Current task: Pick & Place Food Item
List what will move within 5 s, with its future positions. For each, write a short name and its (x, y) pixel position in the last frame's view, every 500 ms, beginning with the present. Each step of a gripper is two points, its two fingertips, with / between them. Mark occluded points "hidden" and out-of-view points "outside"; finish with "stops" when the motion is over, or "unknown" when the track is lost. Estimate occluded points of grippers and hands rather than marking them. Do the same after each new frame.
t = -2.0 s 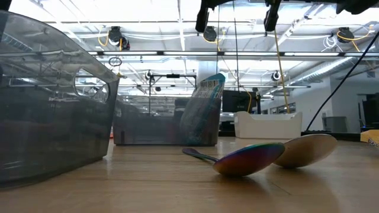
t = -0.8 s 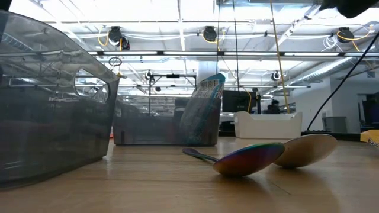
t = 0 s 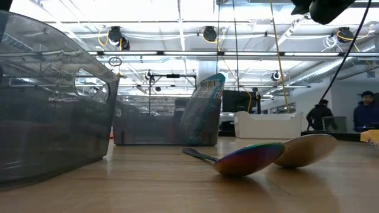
iridescent spoon: hidden hidden hidden hidden hidden hidden (237, 64) (246, 78) (257, 95) (263, 107) (260, 114)
robot's left gripper: outside outside outside outside outside outside outside outside outside (164, 3)/outside (164, 3)/outside
robot's right gripper: outside outside outside outside outside outside (229, 56)/(229, 56) (259, 78)/(259, 78) (262, 98)/(262, 98) (273, 109)/(273, 109) (271, 116)/(271, 116)

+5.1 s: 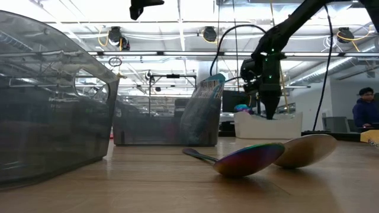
robot's left gripper: (164, 3)/outside (164, 2)/outside (164, 2)/outside (164, 2)/outside outside outside outside outside (115, 46)/(114, 33) (89, 59)/(88, 41) (51, 45)/(35, 26)
robot's right gripper: (271, 118)/(271, 118) (274, 125)/(274, 125) (272, 125)/(272, 126) (265, 109)/(266, 109) (236, 29)/(239, 34) outside (208, 1)/(207, 15) outside/(203, 6) outside (216, 10)/(218, 19) (207, 36)/(211, 44)

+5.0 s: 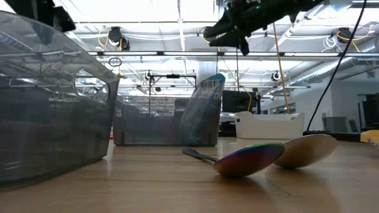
robot's left gripper: (51, 45)/(35, 26) (75, 56)/(55, 45) (66, 69)/(73, 51) (71, 83)/(94, 75) (66, 90)/(85, 85) (61, 91)/(79, 87) (45, 89)/(81, 79) (65, 98)/(110, 85) (46, 116)/(96, 109) (49, 123)/(98, 118) (47, 123)/(96, 119)
robot's right gripper: (207, 36)/(211, 44) (201, 35)/(204, 44) (221, 37)/(222, 46) (222, 40)/(223, 48) (222, 41)/(223, 49) (222, 40)/(222, 48) (221, 40)/(222, 48) (222, 41)/(222, 48) (222, 41)/(223, 48) (223, 51)/(224, 60) (223, 47)/(223, 55)

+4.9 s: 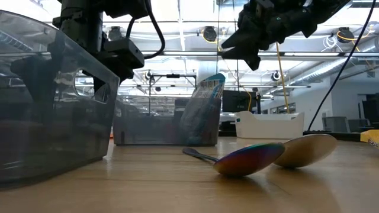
glass spice jar: hidden hidden hidden hidden (70, 112) (66, 58) (56, 11) (28, 6) (30, 28) (58, 71) (69, 103)
robot's left gripper: (46, 122)/(95, 119) (52, 122)/(92, 120) (58, 121)/(81, 119) (49, 120)/(71, 118) (52, 103)/(72, 101) (58, 61)/(73, 51) (70, 1)/outside outside (28, 26)/outside (44, 75)/(27, 52) (65, 93)/(55, 78)
robot's right gripper: (223, 47)/(223, 56) (223, 46)/(223, 55) (223, 46)/(223, 55) (223, 46)/(223, 55) (223, 46)/(223, 54) (223, 43)/(223, 52) (219, 39)/(220, 48) (217, 32)/(219, 42) (219, 25)/(222, 36) (222, 27)/(225, 38) (222, 28)/(225, 38)

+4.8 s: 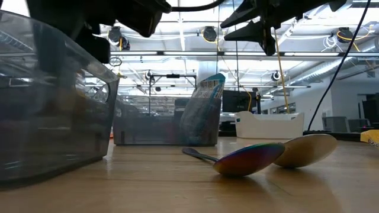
glass spice jar: (65, 99) (74, 108) (83, 116) (90, 122) (91, 124) stops
translucent gray bin: (52, 102) (55, 102) (58, 103) (60, 104) (62, 105) stops
robot's left gripper: (51, 90)/(37, 73) (82, 96)/(74, 83) (74, 109)/(65, 100) (81, 118)/(74, 110) (80, 127)/(69, 118) (77, 103)/(68, 78) (98, 43)/(101, 19) outside (88, 42)/(90, 23) (106, 41)/(112, 24) (127, 37)/(136, 22)
robot's right gripper: (222, 28)/(225, 38) (223, 29)/(226, 39) (223, 30)/(226, 40) (223, 30)/(226, 40) (223, 30)/(226, 40) (223, 30)/(226, 40) (223, 30)/(226, 40) (229, 48)/(233, 58) (237, 54)/(240, 65) (235, 58)/(238, 67) (233, 44)/(232, 55)

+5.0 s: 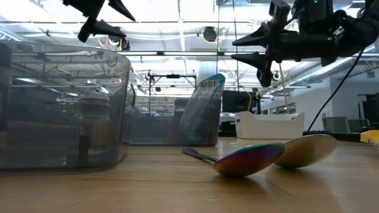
robot's left gripper: (127, 37)/(136, 22) (133, 31)/(140, 15) (133, 39)/(138, 25) (125, 46)/(131, 34) (113, 79)/(124, 73) (95, 87)/(107, 84) (87, 103)/(100, 101) (82, 117)/(96, 117) (79, 123)/(94, 123) (84, 123)/(99, 122) (92, 123)/(97, 123)
robot's right gripper: (233, 44)/(232, 55) (230, 29)/(229, 45) (224, 19)/(224, 36) (222, 25)/(223, 41) (221, 29)/(222, 45) (219, 32)/(221, 49) stops

